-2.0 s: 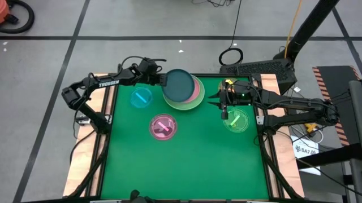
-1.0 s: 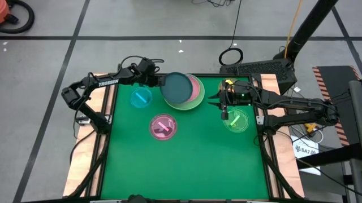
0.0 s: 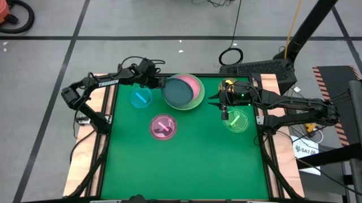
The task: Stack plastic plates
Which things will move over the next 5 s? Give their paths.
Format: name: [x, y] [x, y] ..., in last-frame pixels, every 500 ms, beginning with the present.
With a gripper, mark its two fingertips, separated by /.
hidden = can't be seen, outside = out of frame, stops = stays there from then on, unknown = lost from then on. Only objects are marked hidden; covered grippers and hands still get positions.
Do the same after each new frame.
dark teal plate: [178, 92] [184, 87] stops
translucent green plate: [236, 120] [236, 120] [236, 120] [236, 120] [236, 120] [236, 120] [236, 120] [236, 120] [235, 121] [232, 118] [225, 114]
robot's left gripper: [162, 86]/[164, 86] [161, 81]/[165, 83] [165, 94]/[167, 99] [154, 79]/[157, 85] [150, 76]/[154, 82] stops
robot's right gripper: [208, 102]/[208, 98] [208, 102]/[209, 98] [208, 109]/[209, 106] [208, 124]/[209, 122] [207, 129]/[208, 127] [229, 130]/[232, 129] [221, 128]/[226, 125] [222, 127]/[227, 124] [222, 126]/[225, 125] [222, 124]/[222, 124] [216, 120]/[216, 120]

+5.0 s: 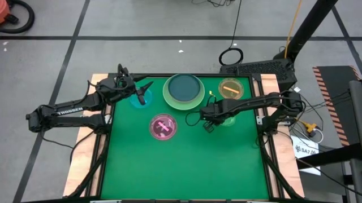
translucent green plate: [225, 114] [214, 101] [199, 89] [188, 87] [184, 87] stops
robot's left gripper: [150, 75]/[153, 82] [150, 75]/[153, 82] [150, 75]/[153, 82] [150, 75]/[153, 82] [150, 75]/[153, 82] [150, 75]/[153, 82] [150, 78]/[154, 84] [151, 96]/[153, 101] [155, 116]/[158, 121] [157, 121]/[159, 126] [156, 117]/[158, 123]
robot's right gripper: [216, 120]/[216, 120] [211, 108]/[212, 108] [199, 96]/[199, 96] [187, 95]/[187, 95] [187, 98]/[187, 98] [185, 97]/[185, 95] [187, 100]/[187, 96] [195, 100]/[196, 98] [199, 95]/[200, 92] [201, 91]/[202, 88] [202, 88]/[203, 85]

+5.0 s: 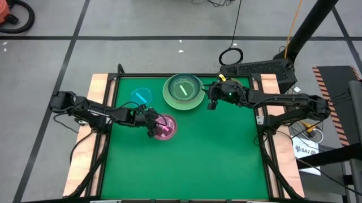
robot's left gripper: [156, 117]/[158, 123] [154, 114]/[156, 120] [151, 113]/[154, 119] [150, 114]/[152, 120] [151, 119]/[152, 125] [151, 123]/[152, 129] [151, 123]/[152, 130] [150, 124]/[151, 131] stops
robot's right gripper: [202, 88]/[203, 85] [201, 88]/[202, 85] [199, 89]/[199, 86] [189, 102]/[190, 100] [181, 117]/[182, 115] [180, 123]/[182, 121] [177, 124]/[181, 121] [174, 125]/[177, 123] [174, 123]/[177, 121] [171, 126]/[174, 123] [172, 124]/[173, 123]

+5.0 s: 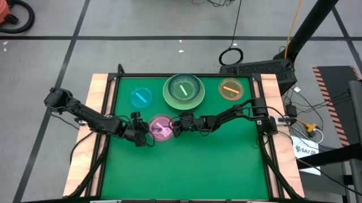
translucent pink plate: [161, 127] [163, 134] [165, 135] [172, 133] [184, 113] [185, 98] [185, 87] stops
robot's left gripper: [148, 124]/[149, 131] [147, 125]/[148, 131] [146, 121]/[148, 128] [149, 117]/[151, 124] [150, 112]/[152, 119] [149, 105]/[152, 112] [148, 101]/[152, 108] [148, 101]/[151, 107] [148, 95]/[153, 101] [149, 85]/[154, 90] [140, 97]/[143, 102]
robot's right gripper: [172, 124]/[173, 123] [172, 123]/[172, 123] [172, 123]/[172, 123] [177, 119]/[177, 119] [190, 99]/[190, 99] [196, 80]/[196, 80] [193, 76]/[193, 76] [191, 77]/[193, 76] [190, 78]/[192, 75] [192, 74]/[194, 70] [201, 67]/[203, 63]

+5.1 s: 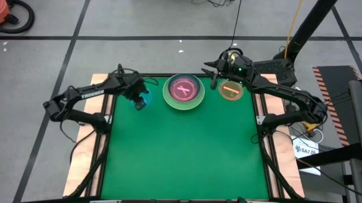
translucent blue plate: [141, 98] [141, 98] [141, 98] [142, 98] [142, 98] [145, 100] [146, 100] [147, 99] [148, 95] [153, 97] [159, 101]
robot's left gripper: [139, 96]/[142, 101] [138, 87]/[141, 91] [131, 82]/[136, 85] [133, 86]/[137, 90] [137, 89]/[141, 92] [138, 90]/[142, 93] [139, 91]/[141, 93] [140, 92]/[140, 92] [139, 88]/[139, 88] [141, 85]/[141, 85] [149, 91]/[149, 91]
robot's right gripper: [202, 68]/[204, 63] [203, 68]/[205, 63] [203, 68]/[205, 63] [203, 68]/[205, 63] [203, 68]/[205, 63] [203, 68]/[205, 63] [203, 68]/[205, 63] [203, 69]/[205, 64] [203, 70]/[205, 65] [201, 73]/[203, 69] [190, 82]/[191, 77]

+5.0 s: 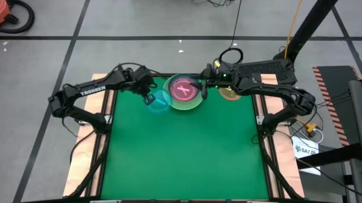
translucent blue plate: [159, 101] [163, 103] [166, 103] [168, 101] [169, 100] [169, 99] [172, 97] [181, 92] [189, 88] [188, 88] [186, 88]
robot's left gripper: [149, 91]/[149, 91] [154, 94]/[154, 94] [159, 91]/[159, 91] [159, 91]/[159, 91] [159, 91]/[159, 91] [159, 90]/[160, 91] [158, 83]/[161, 89] [155, 81]/[158, 88] [152, 80]/[155, 86] stops
robot's right gripper: [190, 82]/[191, 77] [179, 96]/[180, 91] [175, 97]/[176, 92] [176, 93]/[177, 91] [176, 92]/[176, 92] [176, 92]/[176, 92] [178, 90]/[179, 89] [192, 82]/[192, 82] [197, 81]/[197, 80] [195, 80]/[197, 80] [192, 79]/[195, 77]

